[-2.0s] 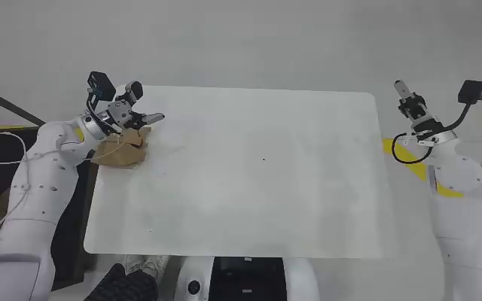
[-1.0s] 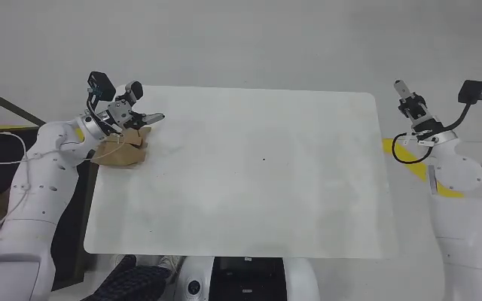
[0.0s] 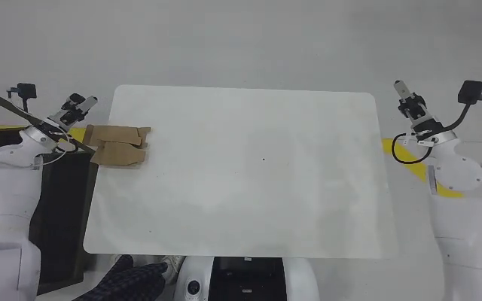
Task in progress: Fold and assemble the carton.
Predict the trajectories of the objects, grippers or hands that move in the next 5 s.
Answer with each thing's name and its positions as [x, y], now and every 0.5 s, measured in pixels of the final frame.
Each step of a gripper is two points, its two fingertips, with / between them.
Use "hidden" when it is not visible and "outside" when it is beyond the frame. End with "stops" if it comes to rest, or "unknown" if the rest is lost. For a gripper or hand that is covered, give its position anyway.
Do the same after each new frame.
brown cardboard carton: [118, 145] [118, 145] [118, 145] [118, 145] [118, 145] [118, 145] [118, 145] [121, 144] [123, 142] [127, 140] [130, 135]
robot's left gripper: [84, 98]/[95, 99] [85, 108]/[92, 105] [84, 115]/[91, 107] [61, 127]/[68, 111] [80, 142]/[89, 123] [91, 144]/[98, 122] [96, 143]/[103, 119] [103, 133]/[106, 120] [107, 133]/[110, 122] [112, 127]/[114, 122] [118, 117]/[118, 117]

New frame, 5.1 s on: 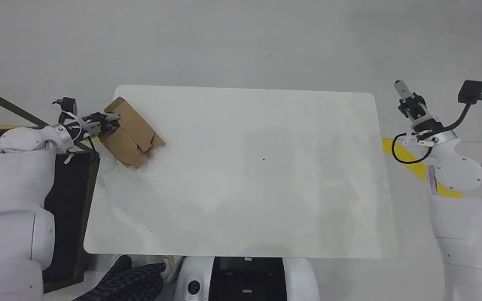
brown cardboard carton: [130, 134] [151, 137] [172, 140] [181, 142] [191, 145] [197, 146] [197, 146] [200, 147] [210, 152] [217, 159] [218, 161]
robot's left gripper: [120, 116]/[120, 115] [140, 114]/[140, 114] [173, 118]/[173, 118] [199, 124]/[199, 124] [202, 125]/[202, 125] [202, 125]/[202, 125] [202, 125]/[202, 125] [203, 125]/[203, 125] [219, 131]/[220, 131] [227, 139]/[227, 139] [229, 140]/[229, 140]
robot's right gripper: [397, 82]/[406, 96] [397, 82]/[406, 96] [397, 82]/[406, 96] [397, 82]/[406, 96] [397, 82]/[406, 96] [397, 82]/[406, 96] [397, 82]/[406, 96] [397, 82]/[406, 96] [355, 99]/[365, 106] [313, 131]/[317, 128] [304, 137]/[306, 133]

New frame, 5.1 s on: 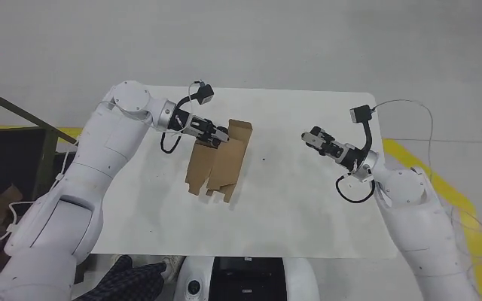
brown cardboard carton: [218, 161] [224, 165] [236, 172] [237, 170] [239, 169] [239, 169] [241, 167] [257, 142] [270, 124] [275, 119] [271, 123]
robot's left gripper: [229, 140]/[229, 140] [237, 148]/[237, 148] [249, 152]/[249, 152] [252, 150]/[252, 150] [254, 151]/[254, 151] [254, 151]/[254, 151] [249, 147]/[259, 149] [238, 129]/[253, 130] [225, 133]/[238, 129] [227, 137]/[238, 130] [230, 128]/[238, 119]
robot's right gripper: [304, 137]/[305, 133] [287, 142]/[291, 137] [271, 151]/[276, 145] [263, 150]/[269, 151] [261, 146]/[265, 149] [262, 147]/[264, 149] [265, 148]/[265, 148] [279, 132]/[279, 132] [300, 117]/[300, 117] [305, 117]/[305, 117] [300, 123]/[300, 123]

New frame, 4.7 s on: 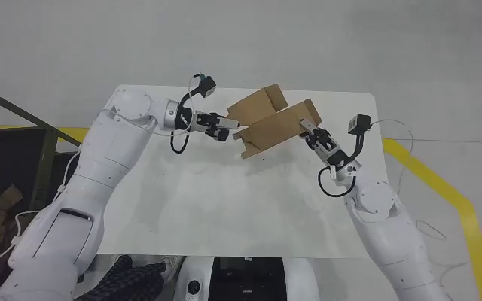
robot's left gripper: [228, 133]/[238, 126] [230, 124]/[237, 114] [229, 122]/[234, 112] [229, 125]/[230, 110] [231, 123]/[227, 104] [234, 121]/[225, 100] [236, 119]/[225, 99] [240, 120]/[228, 99] [243, 117]/[239, 102] [245, 113]/[245, 108] [245, 111]/[245, 110]
robot's right gripper: [301, 119]/[301, 120] [301, 128]/[301, 128] [307, 133]/[307, 133] [309, 133]/[309, 133] [302, 135]/[302, 135] stops

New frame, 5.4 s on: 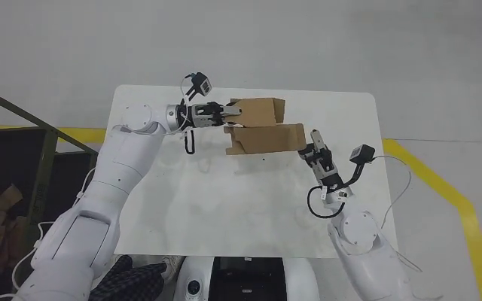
brown cardboard carton: [262, 127] [260, 124] [267, 122] [275, 120] [281, 120] [285, 120] [282, 117] [252, 127] [254, 137] [256, 140] [259, 144]
robot's left gripper: [242, 112]/[242, 111] [240, 108]/[240, 108] [243, 109]/[243, 109] [246, 113]/[246, 113] [253, 123]/[253, 123] [257, 128]/[257, 128] [251, 123]/[251, 122] [242, 118]/[242, 118] [242, 128]/[242, 128] [243, 132]/[243, 132] [245, 133]/[245, 133]
robot's right gripper: [315, 131]/[305, 144] [286, 145]/[279, 157] [264, 149]/[264, 150] [266, 145]/[266, 145] [272, 137]/[272, 137] [275, 130]/[275, 130] [271, 133]/[271, 133] [280, 149]/[280, 149] [293, 142]/[293, 142] [292, 137]/[290, 139] [277, 139]/[275, 142]

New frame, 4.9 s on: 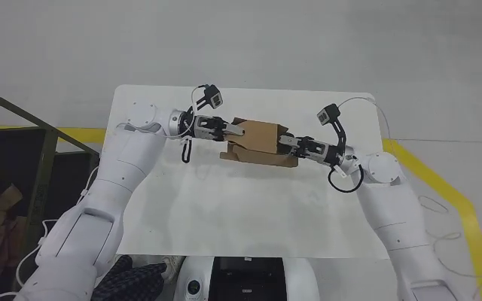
brown cardboard carton: [258, 143] [260, 149] [264, 148] [270, 144] [277, 151] [274, 155] [270, 156] [266, 159] [261, 161] stops
robot's left gripper: [245, 133]/[245, 133] [247, 135]/[247, 135] [248, 134]/[248, 134] [239, 137]/[237, 122] [231, 139]/[222, 120] [235, 138]/[227, 119] [241, 140]/[234, 121] [243, 140]/[233, 120] [250, 143]/[242, 124] [253, 144]/[247, 124] [239, 131]/[229, 111]
robot's right gripper: [280, 139]/[278, 141] [270, 140]/[268, 142] [267, 140]/[267, 140] [273, 135]/[273, 135] [279, 145]/[279, 145] [275, 146]/[275, 146] [270, 149]/[270, 149] [264, 150]/[264, 150] [258, 152]/[258, 152] [255, 152]/[255, 152] [260, 152]/[260, 152]

